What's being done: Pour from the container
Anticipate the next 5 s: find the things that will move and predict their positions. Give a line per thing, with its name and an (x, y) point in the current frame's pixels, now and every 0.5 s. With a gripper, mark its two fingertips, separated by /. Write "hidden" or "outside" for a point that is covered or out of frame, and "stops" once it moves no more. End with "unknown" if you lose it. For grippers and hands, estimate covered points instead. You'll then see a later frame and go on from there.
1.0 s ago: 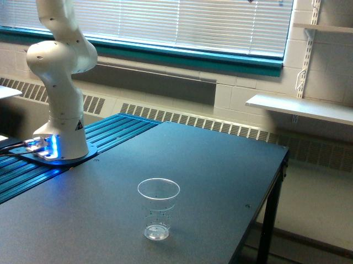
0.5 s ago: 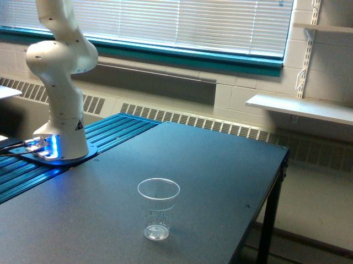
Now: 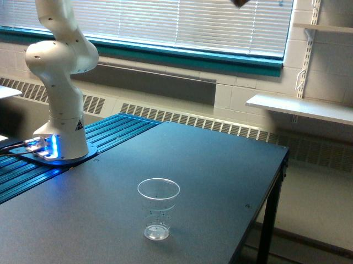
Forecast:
clear plastic cup: (253, 0) (230, 6) (200, 30) (174, 56) (158, 79) (148, 99) (138, 118) (134, 130) (130, 138) (131, 143) (133, 148)
brown almonds: (245, 0) (221, 18) (189, 44) (162, 70) (147, 91) (138, 108) (128, 125) (125, 135) (121, 141) (122, 147) (125, 152)
gripper: outside (227, 13)/(229, 14) (195, 39)/(197, 40) (169, 67)/(171, 68) (152, 86)/(154, 87) (142, 109)/(144, 110) (134, 124)/(136, 124) (129, 134)/(132, 135) (125, 141)/(127, 141) (125, 146)/(127, 146) (127, 150)/(129, 150)

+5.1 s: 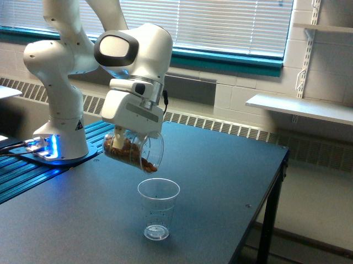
clear plastic cup: (133, 148) (135, 152) (137, 154) (139, 156) (140, 157) (140, 157) (143, 157) (144, 158) (145, 158) (146, 158) (148, 155)
brown almonds: (126, 153) (130, 158) (136, 168) (141, 180) (146, 190) (148, 199) (153, 206) (156, 213) (160, 220) (161, 223) (161, 223)
gripper: (128, 150)/(130, 151) (129, 153)/(131, 154) (132, 156)/(133, 156) (134, 157)/(136, 157) (134, 158)/(136, 158) (135, 158)/(136, 158) (138, 158)/(139, 159) (140, 159)/(141, 159) (139, 159)/(140, 160) (141, 158)/(142, 159) (143, 157)/(144, 158)

